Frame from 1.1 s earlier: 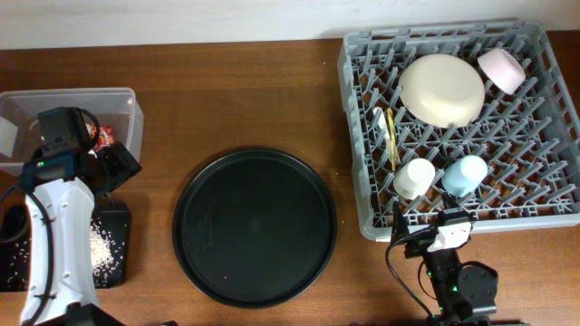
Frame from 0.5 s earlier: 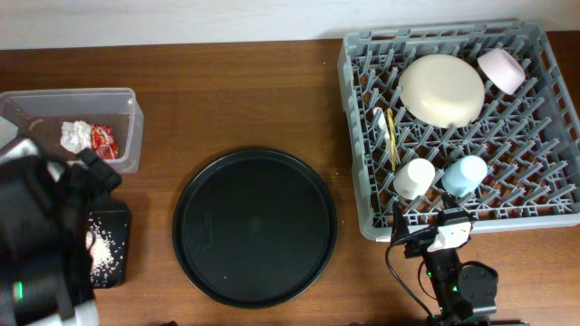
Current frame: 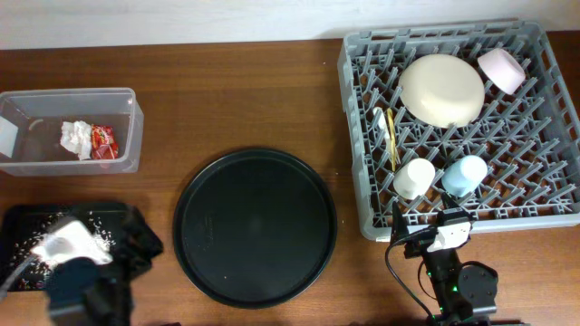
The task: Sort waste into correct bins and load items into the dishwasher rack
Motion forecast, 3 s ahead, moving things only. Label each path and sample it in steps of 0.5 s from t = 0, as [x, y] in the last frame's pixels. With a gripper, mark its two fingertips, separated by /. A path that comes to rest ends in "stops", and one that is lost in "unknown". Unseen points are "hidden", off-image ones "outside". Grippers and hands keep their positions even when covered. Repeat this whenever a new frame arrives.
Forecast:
robot's left gripper: [87, 239]/[137, 209] [128, 203]/[173, 191] [153, 209]/[199, 206] [157, 206]/[207, 209] stops

